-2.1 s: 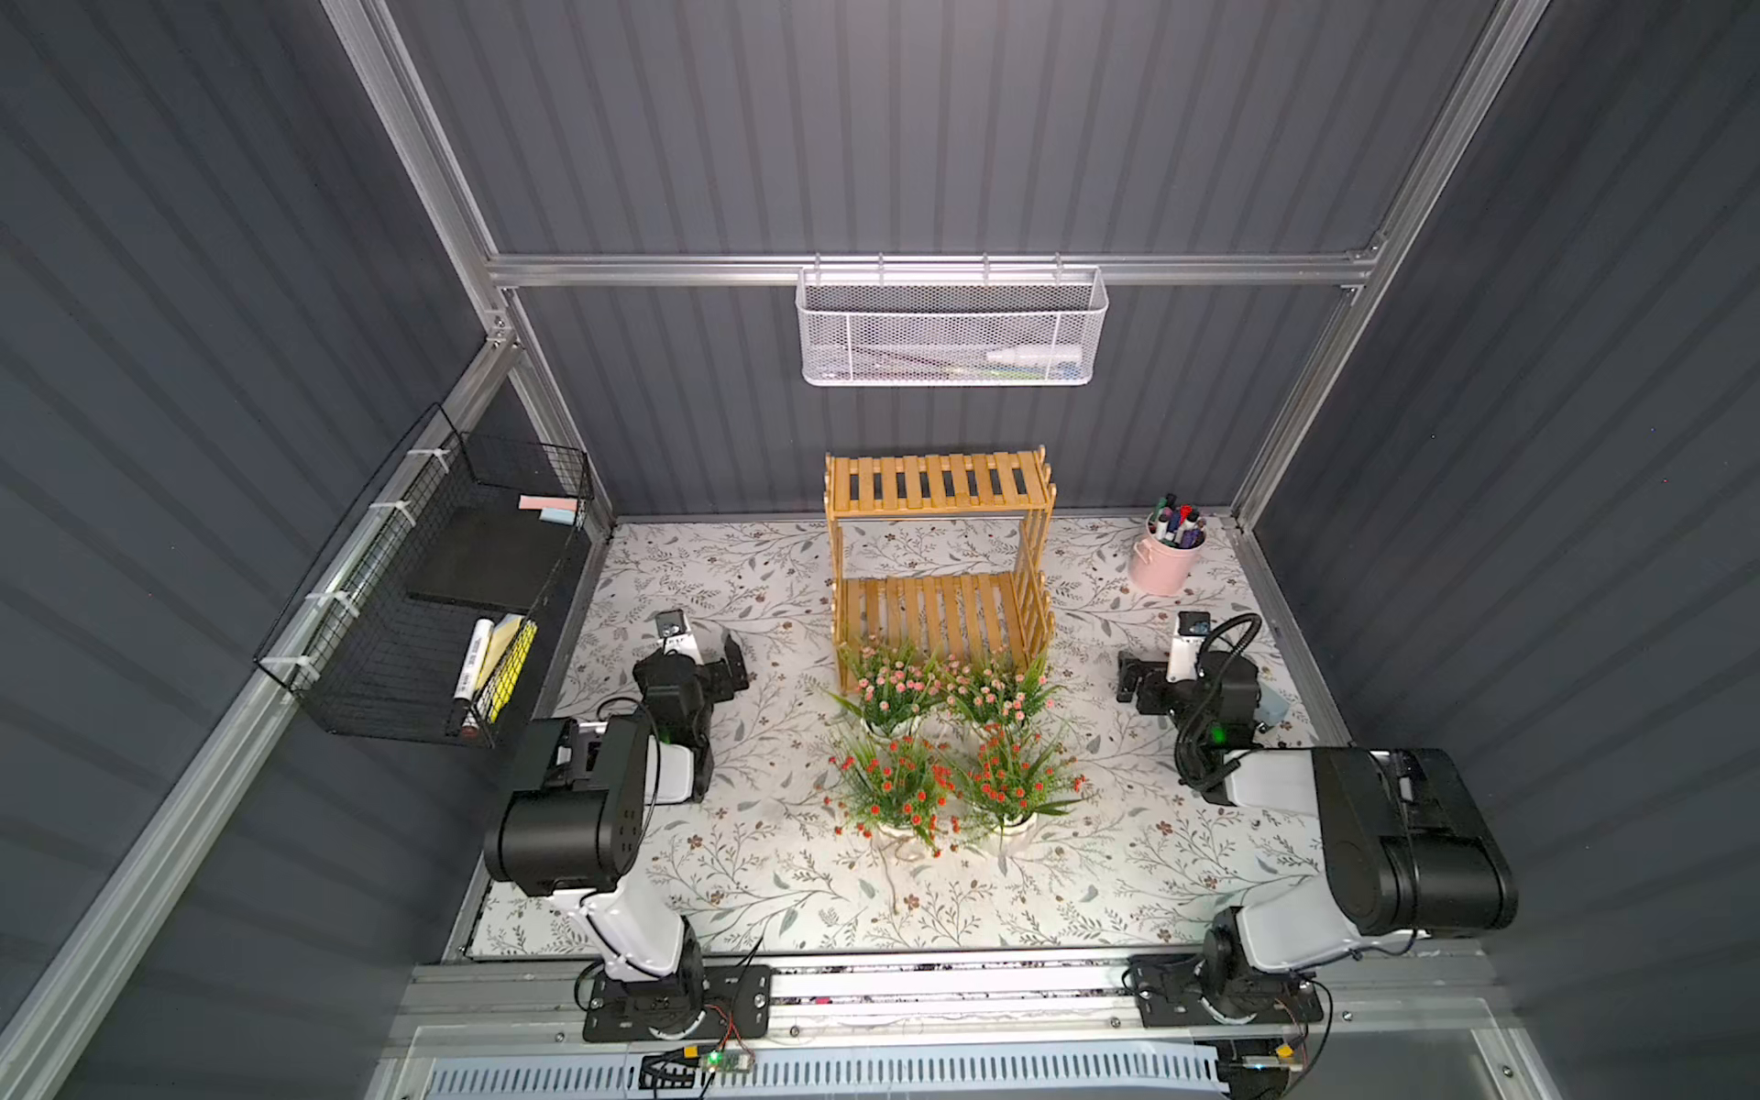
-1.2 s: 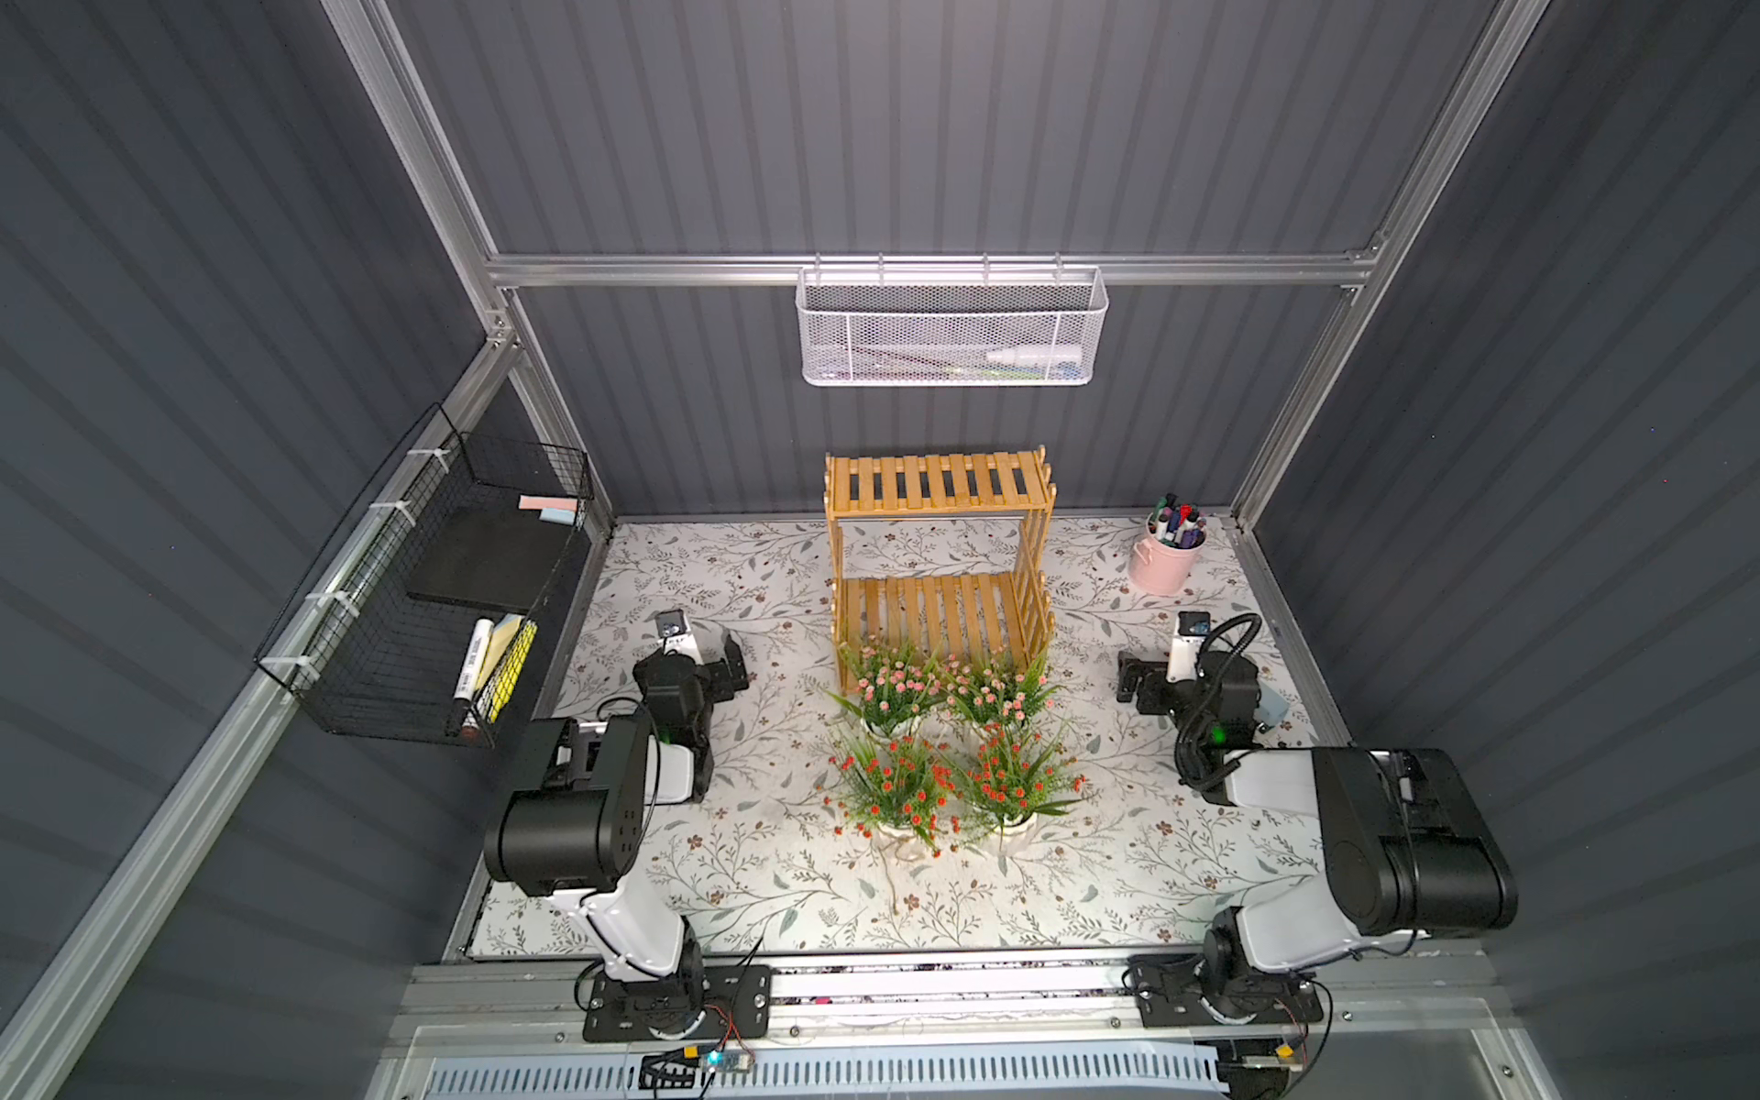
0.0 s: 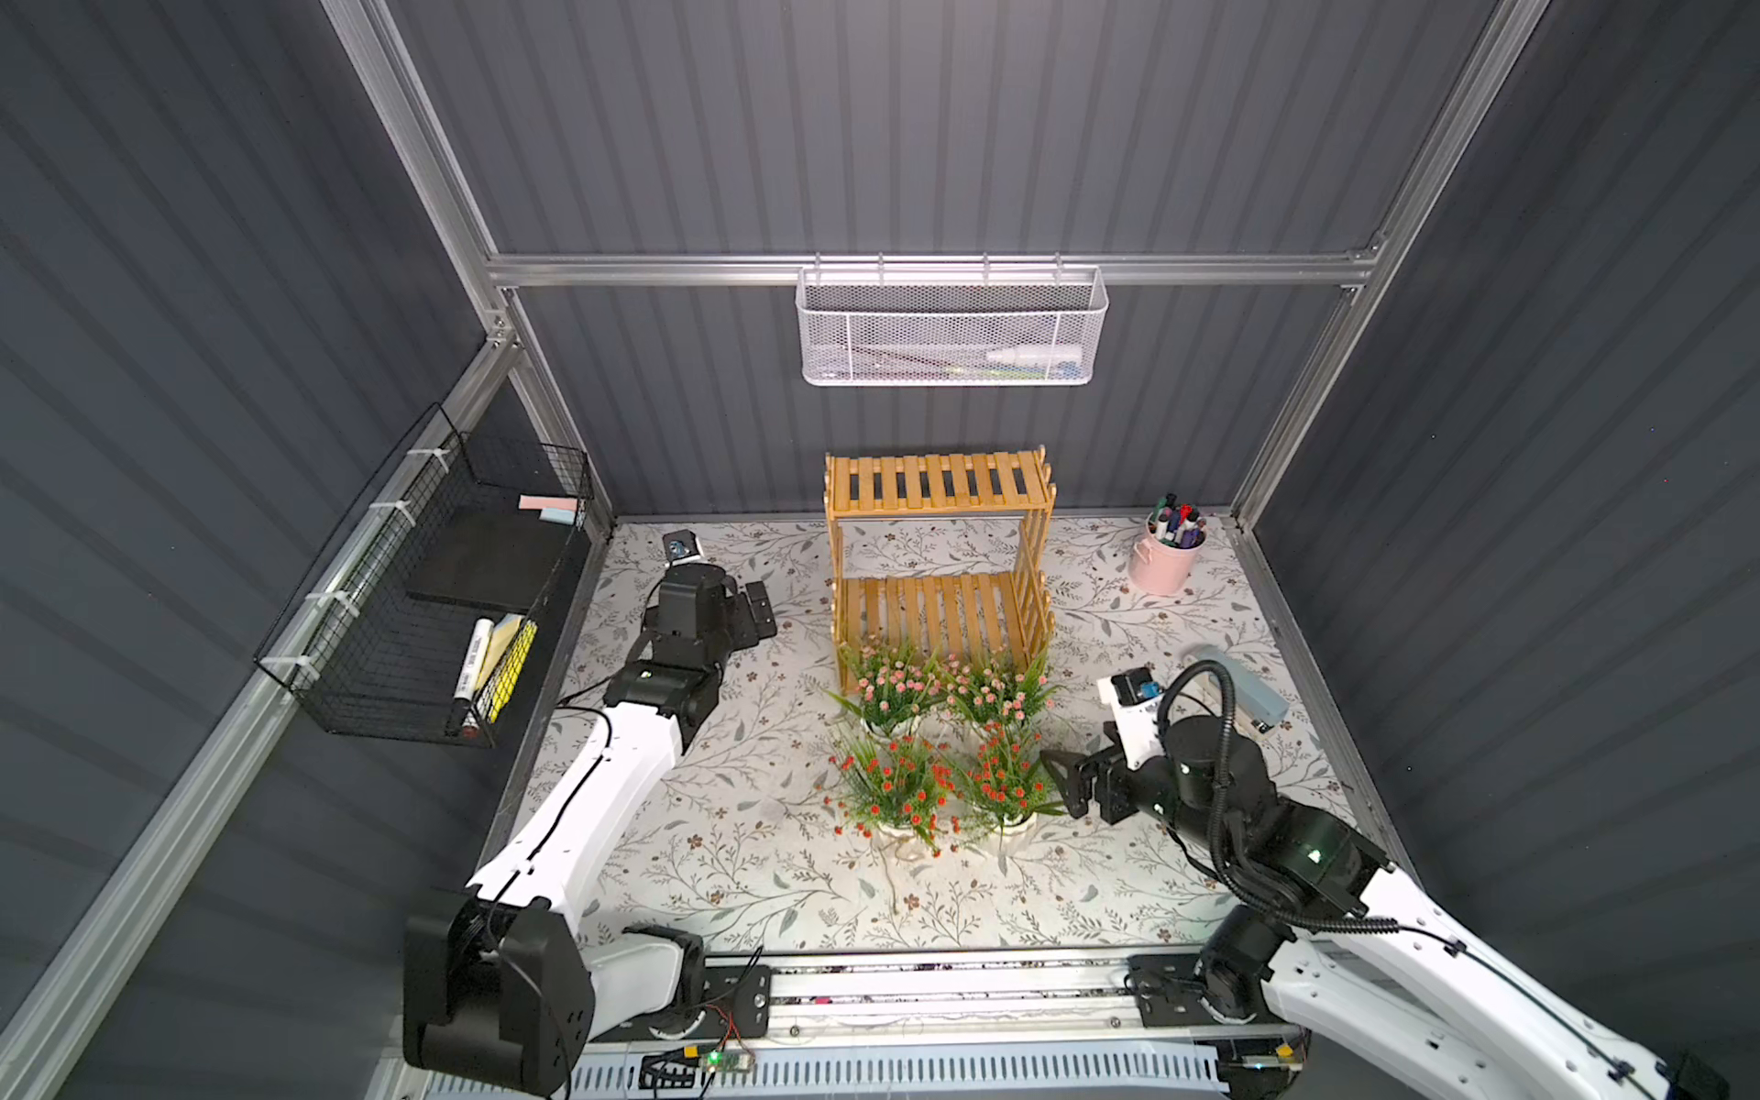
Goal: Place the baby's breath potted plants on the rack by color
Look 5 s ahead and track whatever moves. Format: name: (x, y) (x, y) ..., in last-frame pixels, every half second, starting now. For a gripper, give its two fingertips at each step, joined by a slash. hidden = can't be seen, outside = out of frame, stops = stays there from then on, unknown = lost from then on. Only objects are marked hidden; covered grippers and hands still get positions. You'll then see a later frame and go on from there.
red-flowered potted plant: (1009, 786) (1009, 786) (1008, 786) (1004, 781) (997, 775) (992, 771) (1000, 778) (1003, 779) (1007, 771) (1026, 756) (1036, 661)
right gripper: (1045, 754)/(1105, 731) (1023, 861)/(1086, 825) (1000, 856)/(1067, 824) (983, 834)/(1052, 807) (972, 821)/(1041, 796) (962, 813)/(1033, 791) (977, 824)/(1046, 801) (979, 826)/(1047, 804) (979, 818)/(1048, 797) (995, 806)/(1064, 786) (1003, 713)/(1075, 696)

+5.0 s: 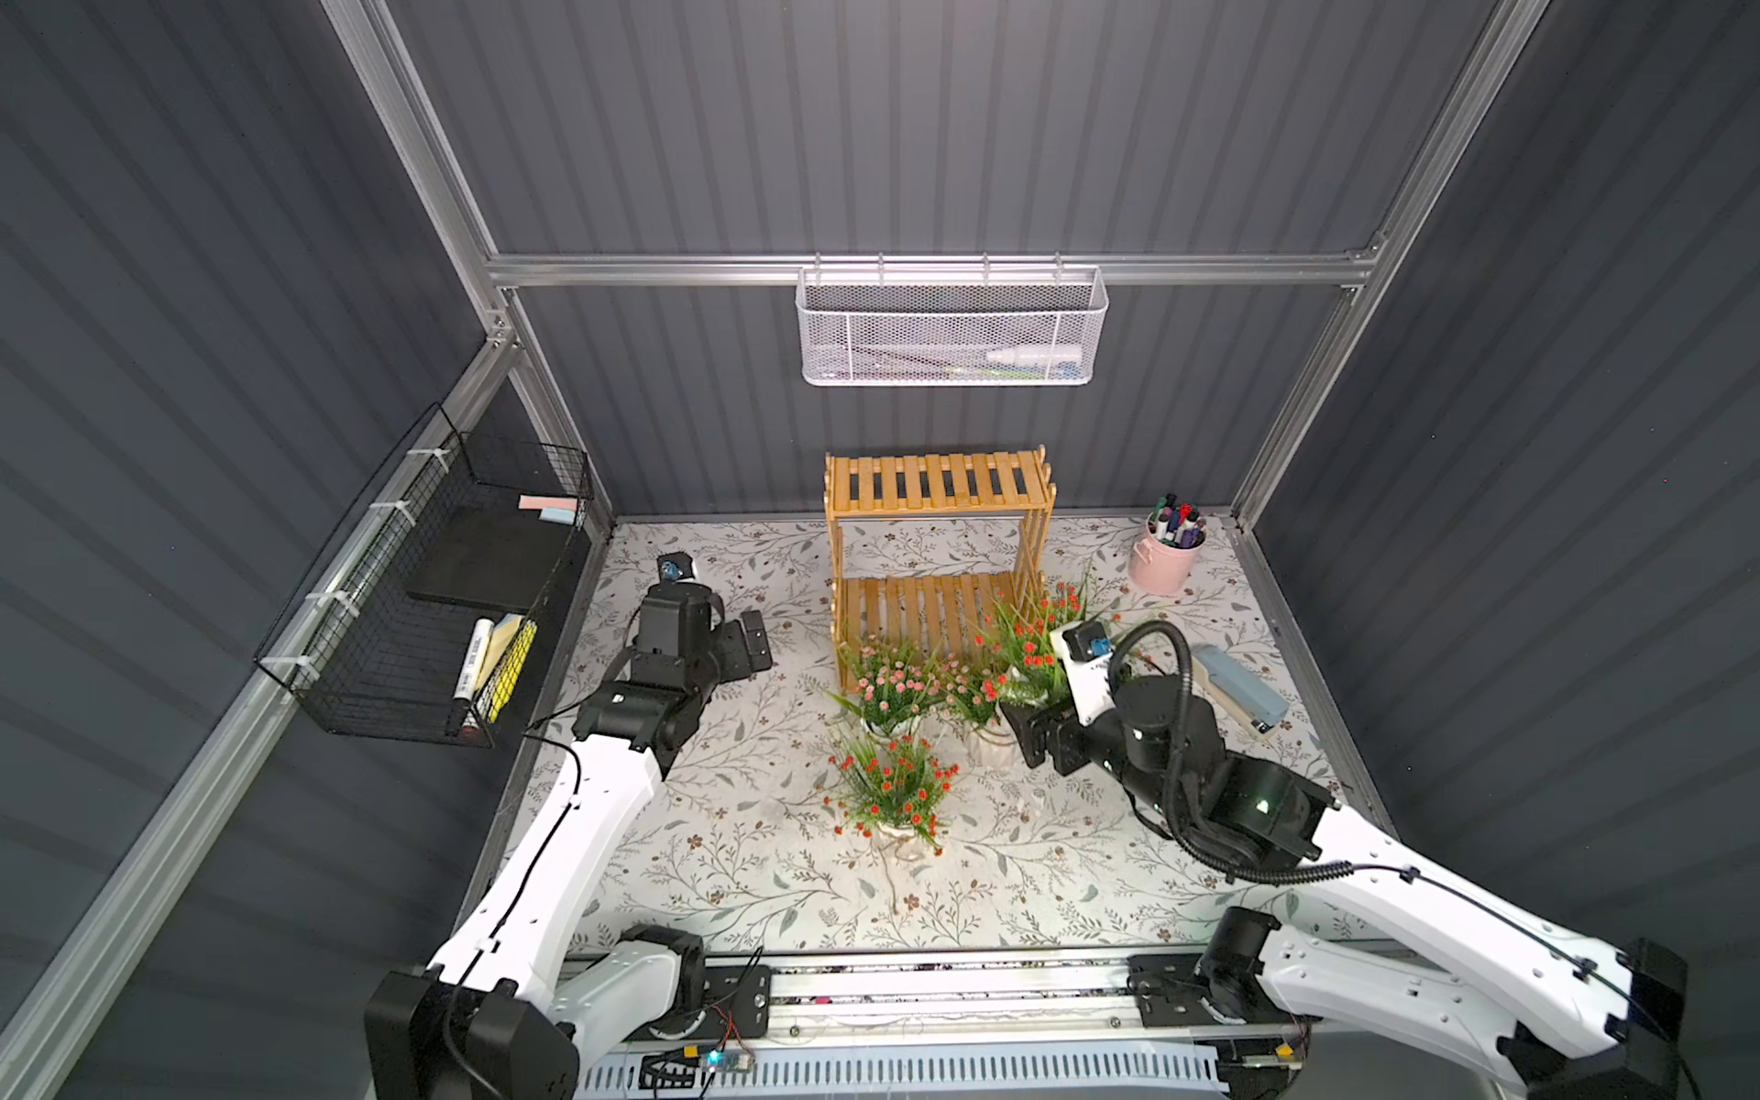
red-flowered potted plant: (1037, 654) (1007, 473) (987, 404) (987, 419) stops
left gripper: (696, 608)/(753, 613) (693, 605)/(751, 611) (693, 605)/(753, 611) (694, 605)/(755, 611) (696, 605)/(756, 611) (698, 606)/(758, 612) (703, 609)/(764, 615) (708, 613)/(769, 618) (732, 648)/(793, 654) (789, 746)/(851, 753) (825, 813)/(907, 828)
right gripper: (1004, 707)/(1075, 690) (976, 533)/(1045, 520) (960, 448)/(1026, 443) (956, 459)/(1023, 454) (956, 456)/(1023, 451) (960, 462)/(1029, 455) (974, 482)/(1042, 472) (987, 502)/(1056, 489) (986, 632)/(1056, 615) (1000, 684)/(1069, 663) (1007, 691)/(1076, 671)

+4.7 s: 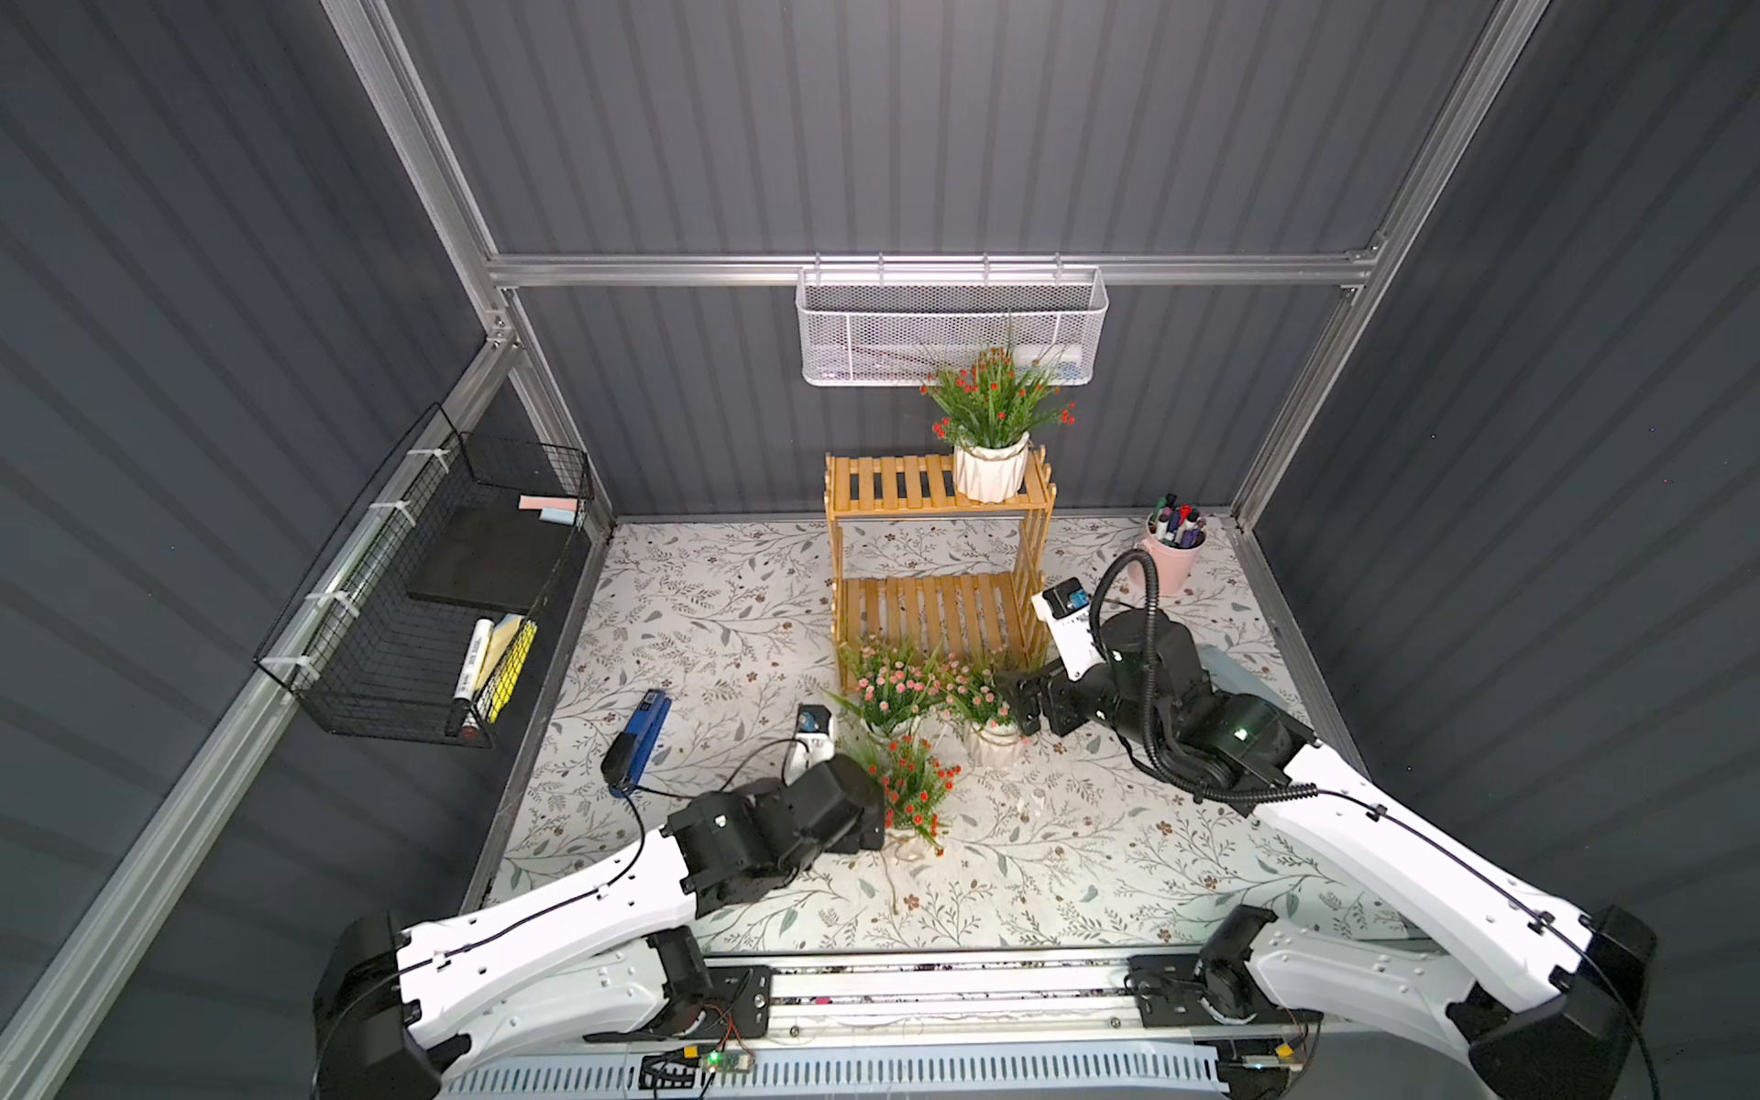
left gripper: (817, 781)/(877, 789) (831, 834)/(926, 854) (824, 855)/(934, 875) (812, 839)/(919, 855) (821, 817)/(919, 840) (837, 799)/(928, 828) (845, 782)/(934, 813) stops

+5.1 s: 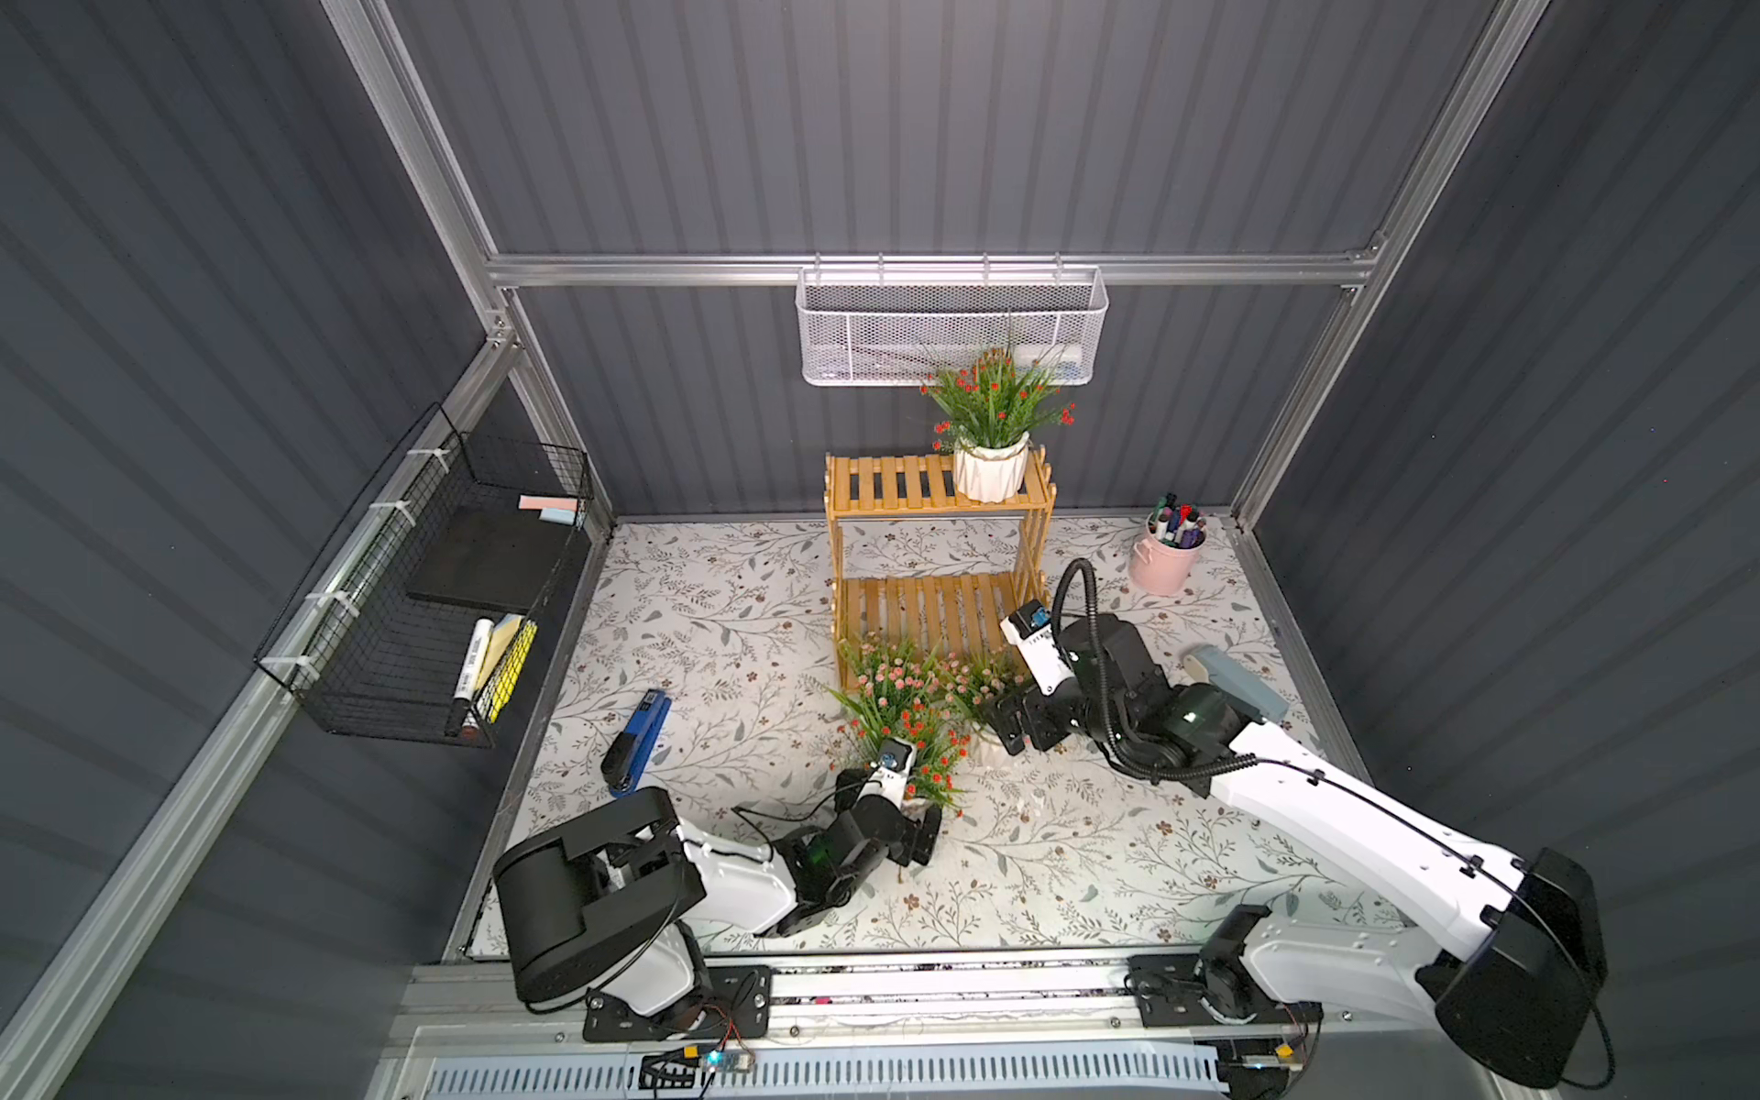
red-flowered potted plant: (913, 759) (898, 754) (890, 729) (883, 676) (885, 569) (885, 474) (875, 418) (894, 421) stops
left gripper: (853, 773)/(938, 806) (837, 773)/(927, 803) (826, 756)/(922, 781) (819, 712)/(924, 729) (827, 610)/(932, 623) (836, 511)/(928, 519) (831, 456)/(913, 459) (850, 454)/(929, 459) (850, 451)/(929, 454) (839, 455)/(919, 459) (814, 477)/(896, 484)
right gripper: (985, 704)/(1051, 679) (987, 704)/(1053, 682) (993, 704)/(1059, 682) (993, 704)/(1059, 682) (994, 690)/(1063, 671) (999, 688)/(1068, 669) (1004, 690)/(1073, 671) (1009, 701)/(1075, 679) (1012, 704)/(1078, 682) (1013, 706)/(1080, 684) (1021, 715)/(1089, 693)

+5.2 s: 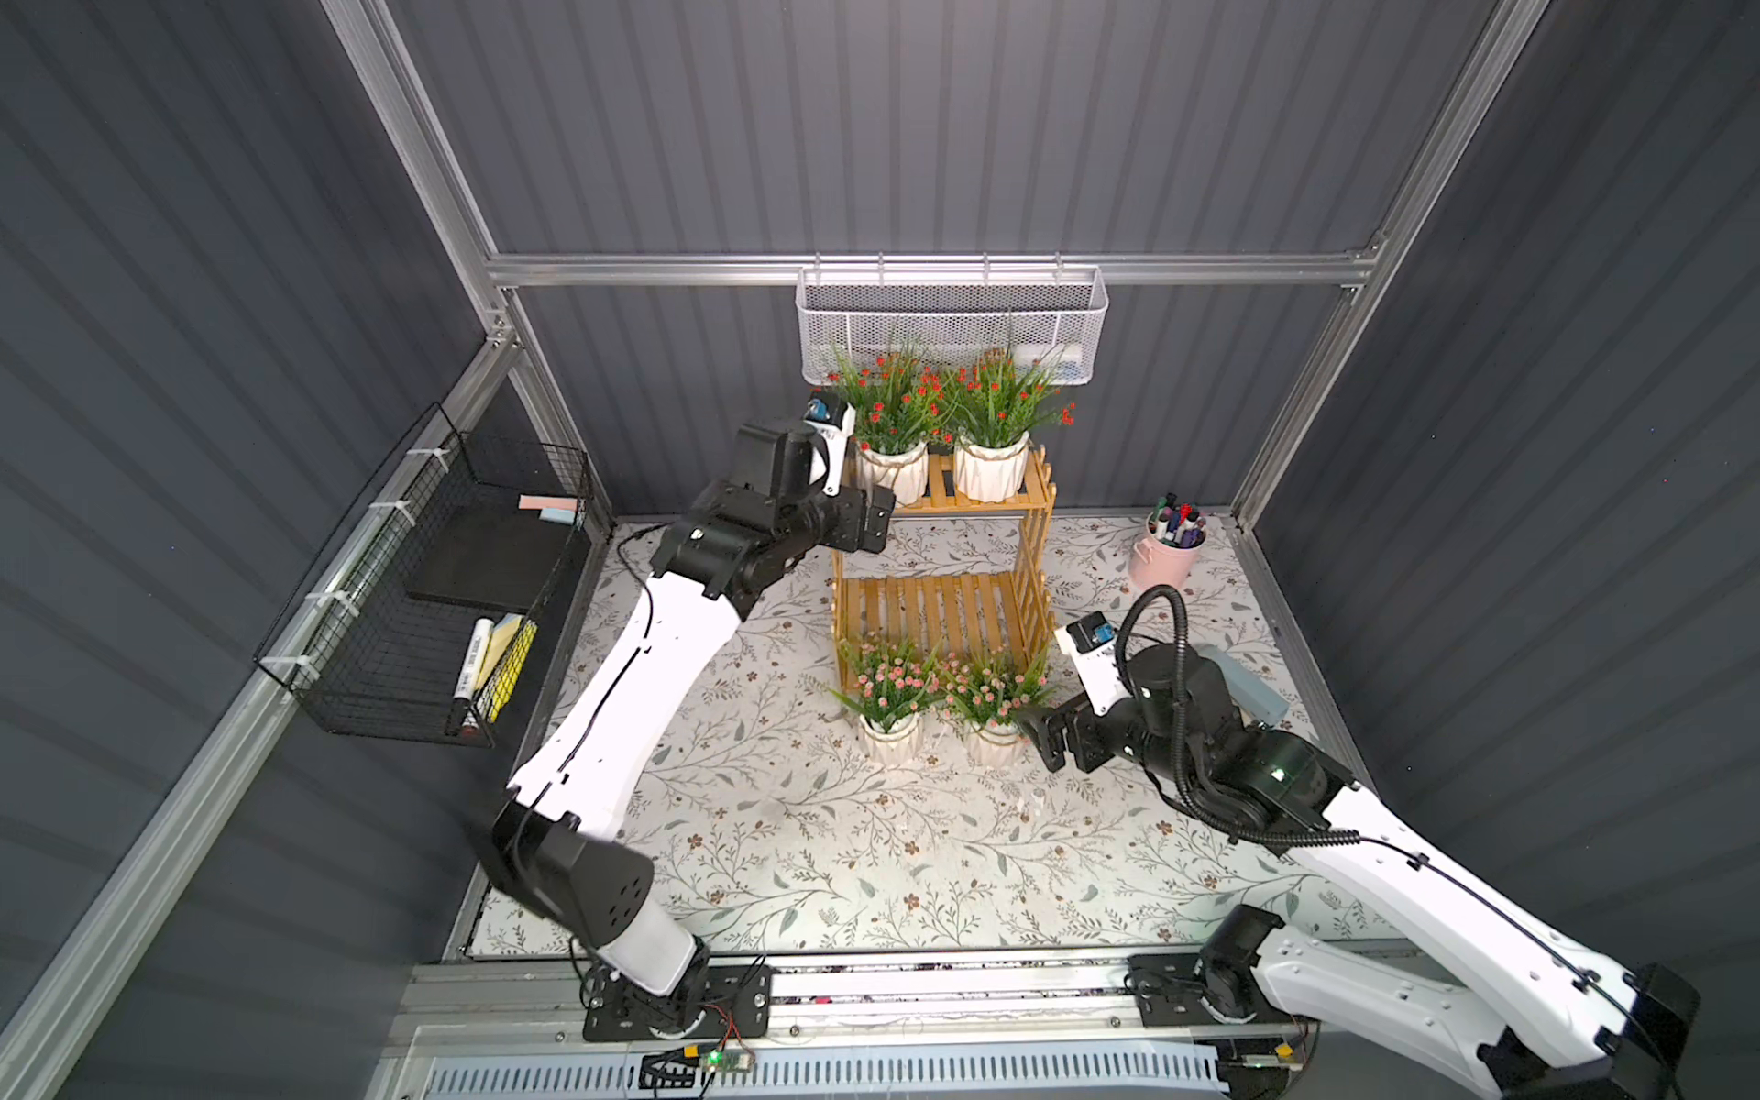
pink-flowered potted plant: (995, 701) (995, 701) (995, 701) (995, 701) (995, 701) (990, 696) (983, 695) (977, 691) (981, 685) (977, 641) (963, 595)
left gripper: (806, 484)/(888, 492) (767, 619)/(847, 624) (748, 624)/(828, 630) stops
right gripper: (1023, 718)/(1092, 696) (1039, 778)/(1105, 754) (1012, 822)/(1075, 792) (993, 775)/(1056, 754) (982, 759)/(1045, 737) (973, 745)/(1034, 723) (962, 733)/(1024, 714) (952, 729)/(1015, 710) (957, 725)/(1020, 706) (956, 680)/(1018, 666) (944, 629)/(1002, 619)

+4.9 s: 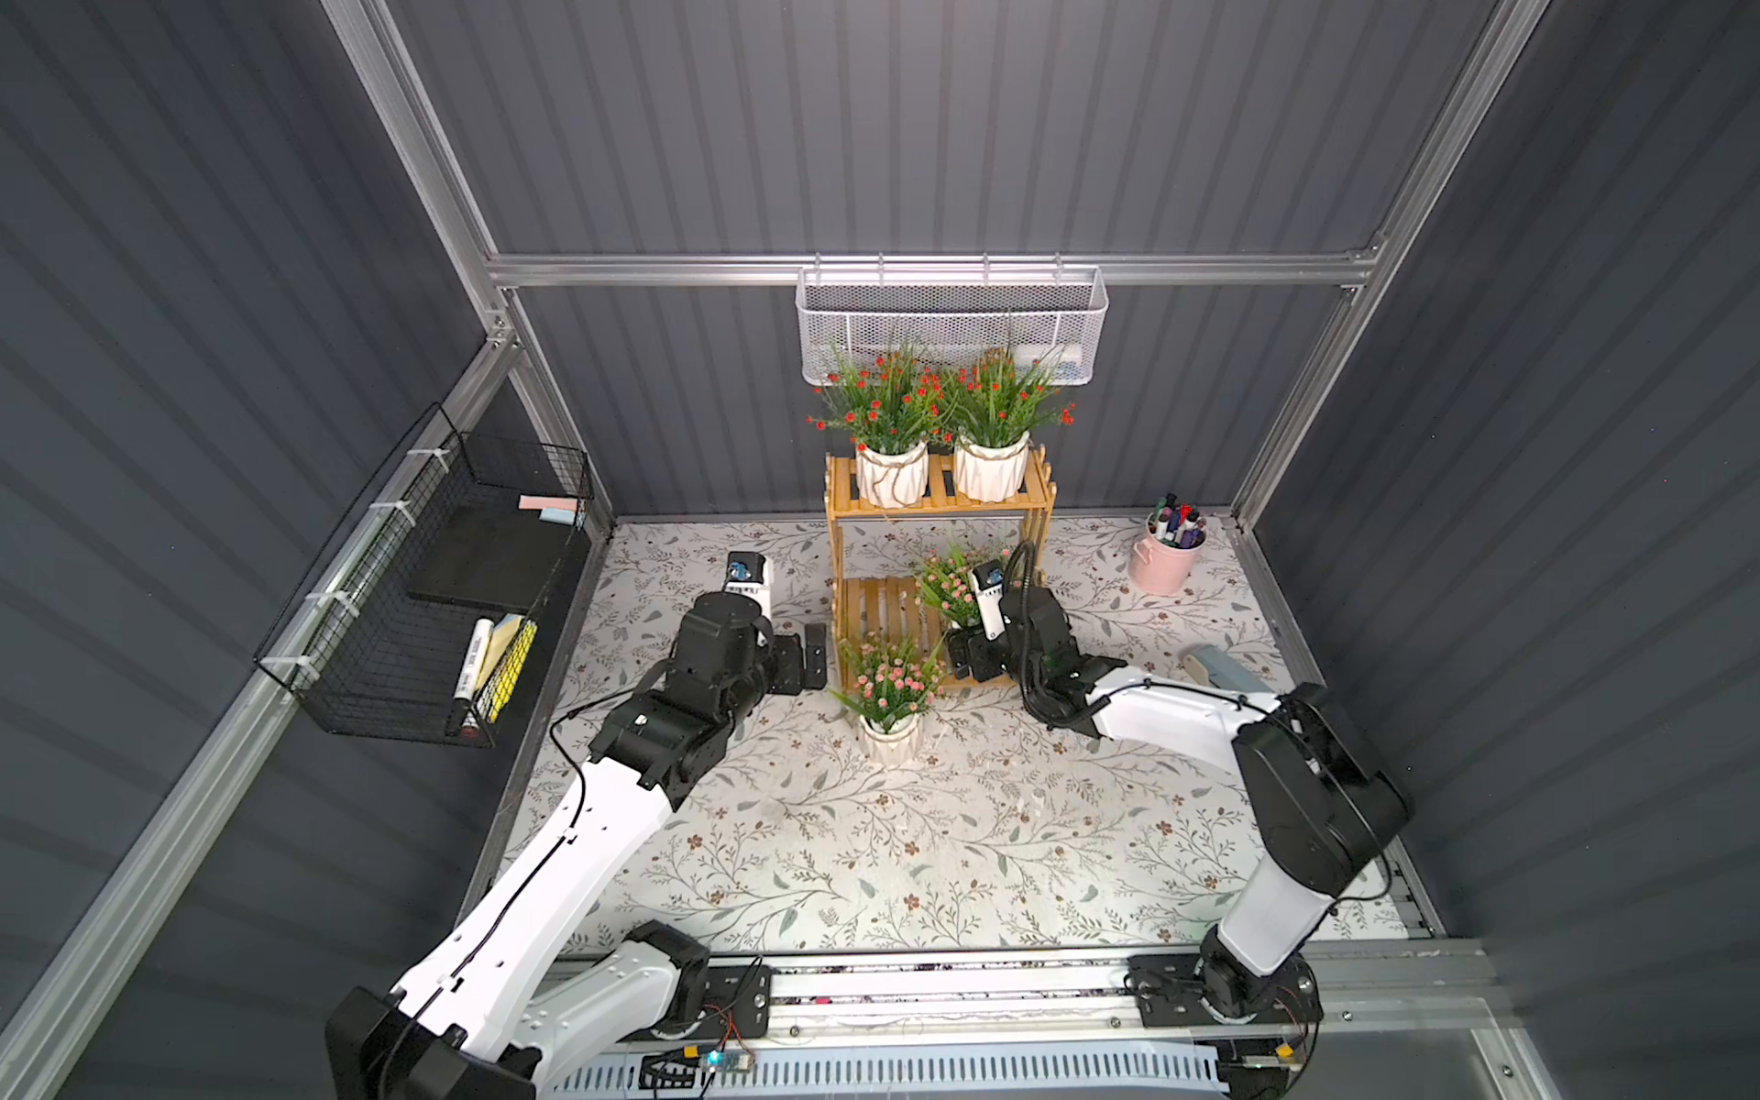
left gripper: (737, 621)/(814, 627) (740, 623)/(817, 628) (740, 626)/(817, 631) (745, 638)/(824, 643) (769, 679)/(844, 685) (806, 737)/(877, 745) (809, 767)/(894, 781) (822, 754)/(913, 767) (832, 735)/(919, 749) (842, 717)/(926, 731) (853, 698)/(932, 712)
right gripper: (946, 635)/(1004, 624) (941, 617)/(1000, 610) (943, 614)/(1003, 608) (944, 617)/(1005, 612) (945, 622)/(1010, 617) (987, 632)/(1056, 630) (1001, 660)/(1070, 657) (1001, 671)/(1073, 668) stops

